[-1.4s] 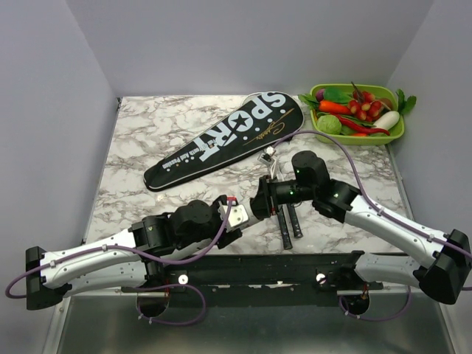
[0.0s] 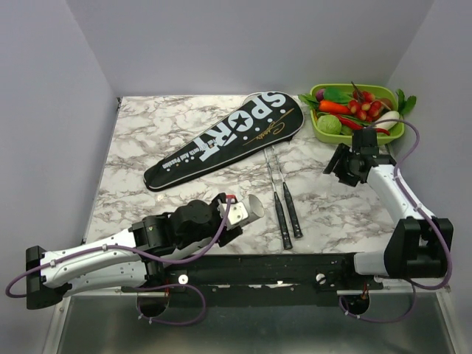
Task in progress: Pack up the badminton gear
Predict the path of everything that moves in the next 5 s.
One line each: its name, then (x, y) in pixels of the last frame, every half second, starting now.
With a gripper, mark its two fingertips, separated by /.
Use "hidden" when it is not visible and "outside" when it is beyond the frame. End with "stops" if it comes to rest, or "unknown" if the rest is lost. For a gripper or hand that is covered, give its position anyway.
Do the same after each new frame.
clear plastic tube lid: (333, 188) (333, 188) (333, 188) (330, 185) (324, 179) (318, 172) (296, 185) (274, 198) (259, 207) stops
robot's right gripper: (325, 172)/(339, 180) (327, 178)/(338, 185) (329, 183)/(335, 186) (332, 185)/(332, 185) (334, 171)/(334, 171) (312, 166)/(312, 166) (288, 192)/(288, 192) (267, 205)/(267, 205) (258, 209)/(258, 209) stops

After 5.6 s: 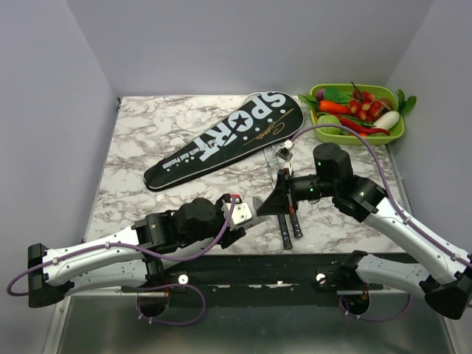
white shuttlecock tube: (207, 233) (207, 235) (207, 235) (206, 235) (202, 236) (201, 237) (204, 231) (184, 176) (148, 161) (136, 157) (127, 156)
clear plastic tube lid: (259, 207) (259, 209) (257, 209) (255, 209) (250, 210) (247, 209) (249, 201) hidden hidden hidden hidden
robot's left gripper: (238, 213)/(246, 233) (238, 214)/(246, 234) (238, 214)/(245, 234) (237, 214)/(244, 235) (232, 214)/(240, 235) (229, 213)/(237, 235) (229, 205)/(239, 225) (205, 138)/(222, 152) (147, 127)/(164, 132) (135, 125)/(152, 127) (129, 128)/(152, 130)
robot's right gripper: (258, 212)/(258, 212) (258, 217)/(258, 216) (256, 219)/(257, 217) (251, 213)/(252, 211) (250, 208)/(251, 207) (242, 203)/(243, 201) (255, 204)/(258, 202) (292, 203)/(296, 199) (277, 223)/(281, 220) (270, 226)/(275, 223) (264, 228)/(271, 224)

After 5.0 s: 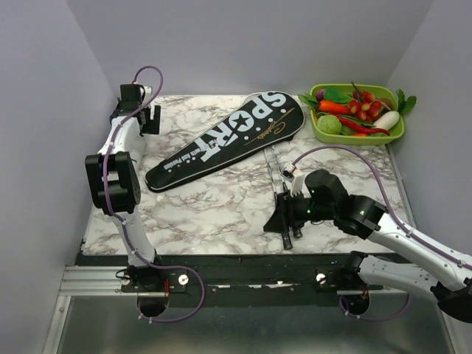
white shuttlecock tube: (127, 156) (115, 161) stops
black SPORT racket bag: (231, 140) (231, 140) (231, 140) (231, 140) (231, 140) (231, 140) (233, 149) (246, 172) (251, 169) (231, 147) (207, 158)
white badminton racket with black handle: (277, 162) (277, 162) (277, 162) (277, 162) (277, 162) (277, 162) (278, 159) (281, 153) (283, 150) (284, 151) (291, 148)
robot's left gripper: (129, 128)/(152, 130) (166, 114)/(190, 122) (208, 155)/(225, 171) (207, 161)/(218, 174) (200, 166)/(209, 174) (206, 171)/(206, 171) (216, 175)/(216, 175) (248, 210)/(248, 210) (259, 198)/(259, 198) (217, 150)/(217, 150) (196, 161)/(196, 161)
robot's right gripper: (264, 228)/(271, 224) (266, 217)/(279, 212) (290, 221)/(304, 216) (288, 230)/(301, 227) (283, 229)/(297, 227) (281, 229)/(294, 226) (282, 229)/(296, 226) (278, 220)/(293, 218) (279, 205)/(295, 207) (281, 204)/(297, 205) (276, 204)/(291, 205)

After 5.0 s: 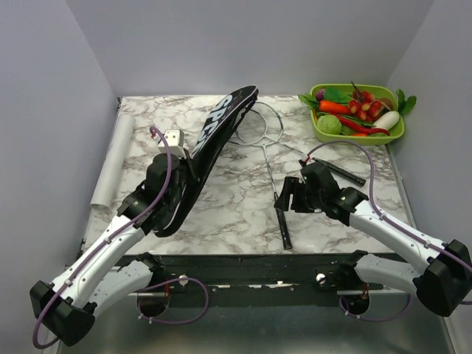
black SPORT racket bag: (206, 158) (218, 166) (226, 167) (227, 168) (228, 169) (226, 168) (226, 166) (228, 165) (229, 164) (227, 161) (225, 158)
robot's left gripper: (196, 161)/(196, 161) (216, 183)/(216, 183) (230, 184)/(230, 184) (233, 182)/(233, 182) (235, 182)/(235, 182) (233, 184)/(233, 184) (234, 195)/(249, 201) (225, 207)/(240, 211) (227, 211)/(227, 211) (208, 190)/(208, 190) (206, 182)/(206, 182)
robot's right gripper: (276, 204)/(291, 205) (278, 187)/(295, 189) (281, 153)/(300, 153) (249, 162)/(263, 165) (230, 165)/(241, 170) (230, 164)/(230, 164) (230, 161)/(230, 161) (230, 163)/(230, 163) (233, 168)/(233, 168) (261, 146)/(271, 150) (282, 150)/(295, 149)

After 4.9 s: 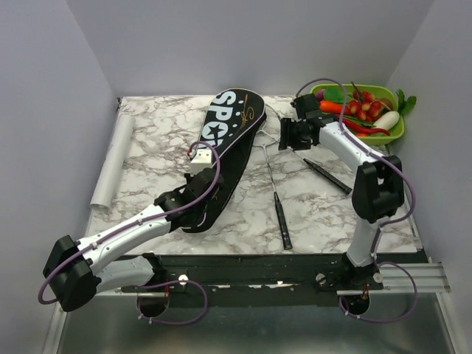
black SPORT racket bag: (225, 158) (224, 157) (224, 156) (224, 156) (227, 156) (229, 155) (234, 153) (238, 155) (239, 159) (239, 168) (235, 171)
white badminton racket with black handle: (286, 148) (286, 148) (285, 149) (285, 152) (291, 165) (300, 192) (302, 218) (292, 223) (278, 211) (262, 189) (254, 175)
robot's left gripper: (206, 183)/(206, 183) (203, 179)/(203, 179) (204, 181)/(204, 181) (202, 181)/(202, 181) (203, 180)/(203, 180) (204, 172)/(204, 172) (229, 176)/(229, 176) (229, 176)/(229, 176) (232, 186)/(232, 186) (243, 206)/(243, 206) (241, 212)/(241, 212)
robot's right gripper: (280, 148)/(294, 149) (281, 142)/(295, 140) (282, 149)/(295, 146) (284, 154)/(284, 154) (289, 168)/(289, 168) (302, 197)/(302, 197) (305, 225)/(305, 225) (303, 238)/(303, 238) (283, 221)/(283, 221) (261, 191)/(261, 191) (253, 170)/(253, 170)

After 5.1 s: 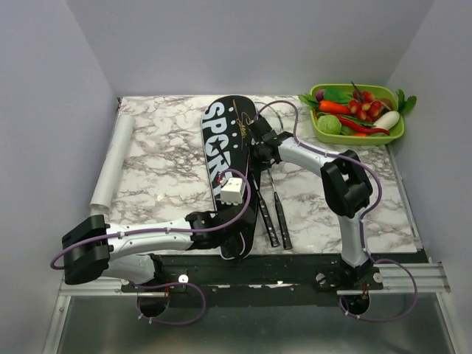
black SPORT racket bag: (233, 171) (229, 176) (227, 176) (227, 176) (227, 174) (224, 173) stops
white badminton racket with black handle: (252, 173) (248, 176) (248, 176) (248, 176) (246, 174) (240, 172) (232, 175) (229, 176) (235, 176) stops
robot's right gripper: (251, 171)/(251, 171) (260, 167)/(272, 167) (268, 217)/(280, 214) (268, 233)/(278, 230) (270, 235)/(274, 234) (260, 226)/(265, 226) (248, 233)/(253, 233) (238, 238)/(247, 237) (242, 229)/(253, 229) (258, 228)/(269, 228) (263, 234)/(270, 234)

